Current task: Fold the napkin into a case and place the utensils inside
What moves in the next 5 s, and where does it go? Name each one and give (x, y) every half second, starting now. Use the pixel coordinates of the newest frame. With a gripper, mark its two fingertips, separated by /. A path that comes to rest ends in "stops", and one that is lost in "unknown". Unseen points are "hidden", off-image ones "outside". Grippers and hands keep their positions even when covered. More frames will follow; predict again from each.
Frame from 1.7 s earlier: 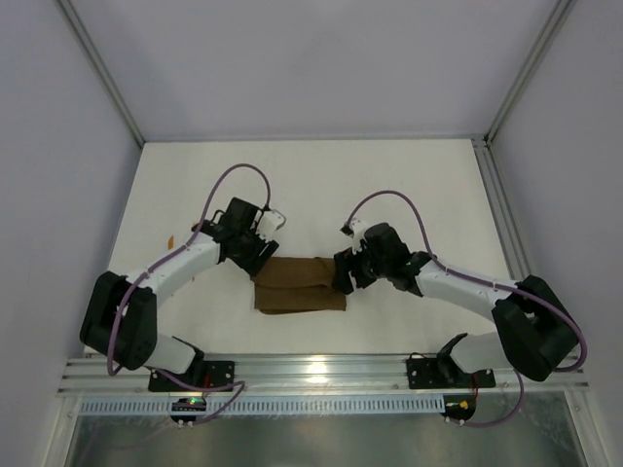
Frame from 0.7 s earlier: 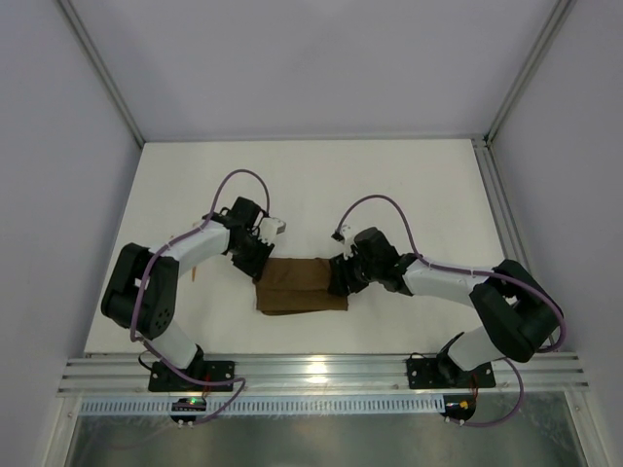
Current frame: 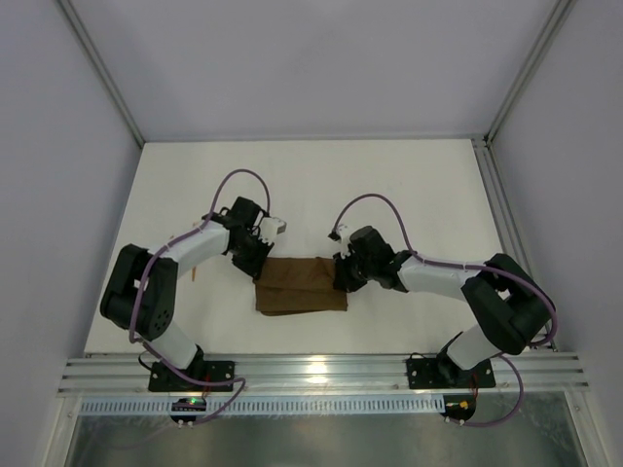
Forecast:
brown cloth napkin: (302, 286) (304, 275) (306, 269) (308, 267) (310, 265) (309, 262) stops
robot's left gripper: (259, 277)/(259, 277) (260, 261)/(261, 261) (266, 260)/(267, 260) (256, 257)/(271, 267) (290, 268)/(298, 292) (302, 278)/(306, 294) (303, 288)/(303, 289) (302, 288)/(303, 290) (301, 284)/(303, 303) (273, 241)/(279, 248) (267, 250)/(272, 256)
robot's right gripper: (335, 285)/(336, 285) (336, 266)/(336, 266) (339, 253)/(340, 253) (347, 257)/(347, 257) (345, 256)/(345, 256) (344, 253)/(344, 253) (345, 247)/(346, 247) (342, 246)/(342, 245) (340, 245)/(340, 245) (337, 246)/(342, 244) (339, 247)/(352, 241)

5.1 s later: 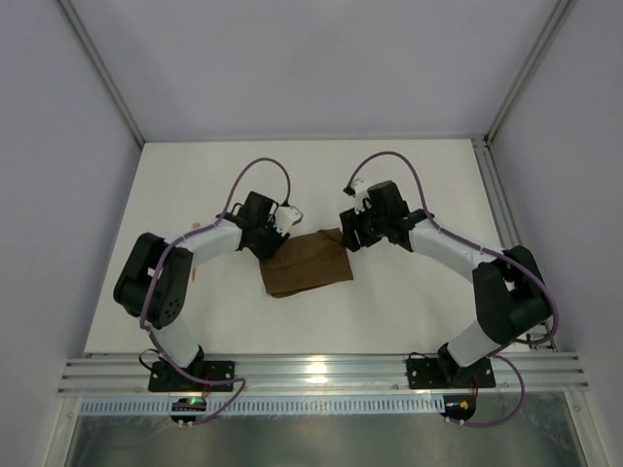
robot's left gripper: (267, 250)/(273, 256) (267, 249)/(273, 255) (264, 246)/(270, 252) (264, 247)/(271, 254) (264, 248)/(270, 255) (268, 243)/(277, 252) (264, 244)/(272, 252) (262, 255)/(270, 263) (282, 271)/(288, 299) (275, 278)/(278, 306) (278, 284)/(278, 284)
robot's right gripper: (343, 244)/(358, 236) (329, 231)/(329, 231) (330, 243)/(330, 243) (324, 239)/(324, 239) (330, 249)/(330, 249) (331, 241)/(331, 241) (330, 231)/(330, 231) (333, 239)/(333, 239) (340, 209)/(355, 196) (335, 225)/(350, 210) (338, 230)/(350, 213)

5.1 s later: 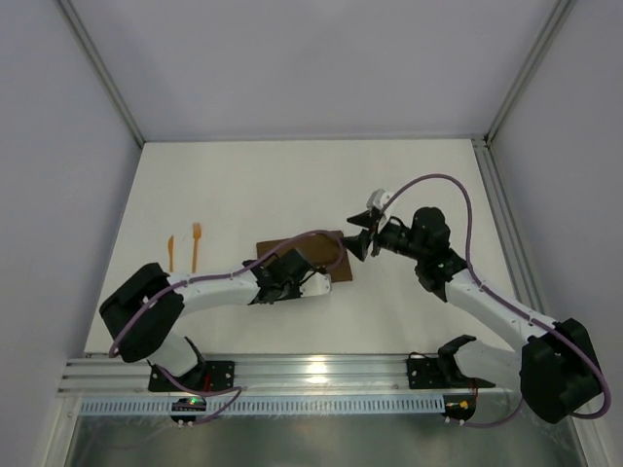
brown cloth napkin: (304, 263) (304, 261) (304, 258) (304, 259) (306, 271) (306, 276) (304, 277) (300, 275) (298, 274) (297, 272) (295, 264)
robot's left gripper: (278, 284)/(278, 285) (273, 279)/(273, 279) (273, 277)/(274, 277) (271, 273)/(271, 273) (260, 268)/(264, 278) (260, 264)/(266, 289) (287, 274)/(288, 308) (297, 283)/(297, 286) (296, 288)/(296, 288) (295, 285)/(295, 286) (295, 273)/(295, 273)
robot's right gripper: (336, 239)/(346, 221) (338, 297)/(335, 275) (329, 286)/(325, 270) (327, 279)/(327, 279) (321, 294)/(321, 294) (320, 302)/(320, 302) (319, 298)/(319, 298) (317, 298)/(317, 297) (321, 291)/(325, 276) (324, 262)/(332, 251) (323, 267)/(329, 261)

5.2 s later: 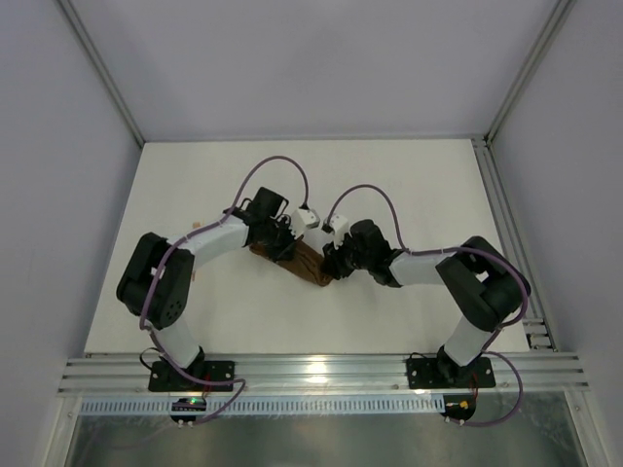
brown cloth napkin: (293, 260) (294, 260) (294, 261) (292, 260) (292, 259) (294, 258) (297, 257) (297, 256) (297, 273) (302, 271) (303, 268)
robot's left gripper: (292, 259)/(292, 259) (292, 261)/(292, 262) (292, 264)/(292, 264) (292, 264)/(292, 265) (291, 264)/(292, 267) (268, 266)/(273, 281) (261, 263)/(266, 282) (260, 267)/(260, 268) (261, 284)/(261, 284) (265, 271)/(265, 274) (257, 282)/(257, 282)
robot's right gripper: (321, 269)/(327, 263) (321, 271)/(329, 260) (326, 287)/(335, 269) (308, 294)/(317, 272) (302, 276)/(302, 276) (310, 274)/(310, 274) (310, 276)/(310, 276) (313, 276)/(313, 276) (317, 287)/(317, 286) (321, 280)/(321, 280) (321, 282)/(321, 282)

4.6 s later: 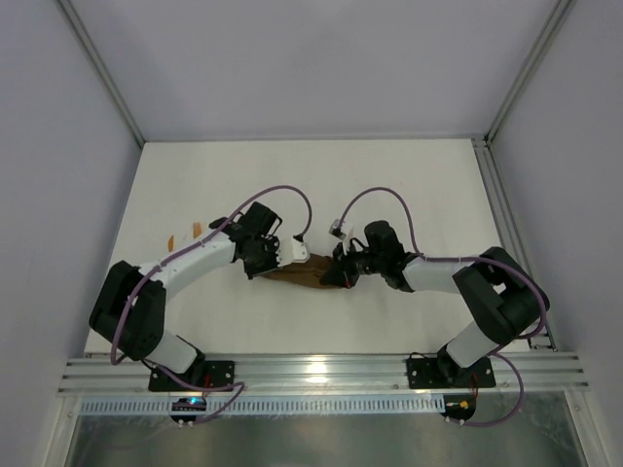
brown cloth napkin: (303, 270) (303, 268) (304, 275) (307, 267) (304, 266) (302, 265) (302, 265) (304, 264) (312, 263) stops
robot's left gripper: (263, 271)/(264, 275) (257, 281)/(257, 281) (260, 280)/(260, 280) (268, 269)/(268, 272) (262, 262)/(264, 281) (276, 235)/(282, 240) (277, 244)/(282, 248) (278, 251)/(278, 251) (276, 253)/(277, 253) (273, 250)/(275, 252) (252, 189)/(275, 211)
robot's right gripper: (321, 281)/(321, 281) (321, 283)/(321, 283) (322, 291)/(322, 291) (326, 284)/(326, 284) (327, 286)/(327, 286) (328, 285)/(328, 285) (329, 286)/(329, 286) (327, 265)/(327, 265) (338, 260)/(338, 259) stops

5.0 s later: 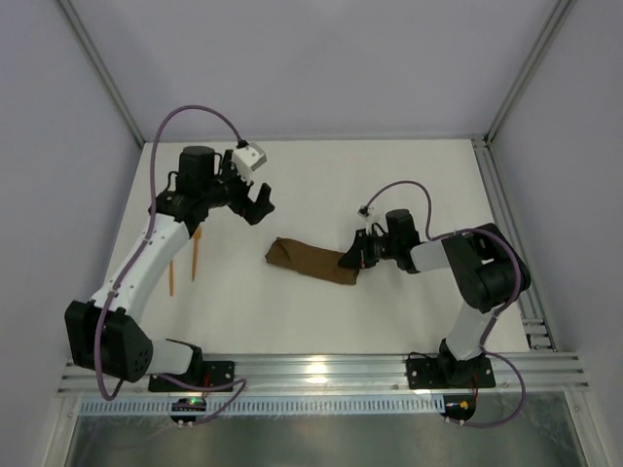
brown cloth napkin: (311, 261) (309, 262) (306, 266) (305, 270) (304, 271) (302, 271) (301, 266) (298, 267) (292, 266) stops
robot's left gripper: (252, 184)/(275, 208) (258, 171)/(279, 195) (277, 230)/(293, 251) (276, 244)/(282, 253) (280, 240)/(291, 261) (305, 253)/(313, 272) (311, 261)/(311, 261) (306, 266)/(306, 266) (298, 270)/(298, 270) (297, 276)/(298, 277) (296, 278)/(297, 278)
robot's right gripper: (339, 263)/(339, 263) (335, 266)/(335, 266) (332, 267)/(332, 267) (329, 269)/(329, 269) (327, 269)/(327, 269) (323, 266)/(323, 266) (321, 267)/(326, 261) (335, 251)/(341, 247) (332, 264)/(336, 261) (330, 263)/(337, 258) (318, 273)/(327, 262)

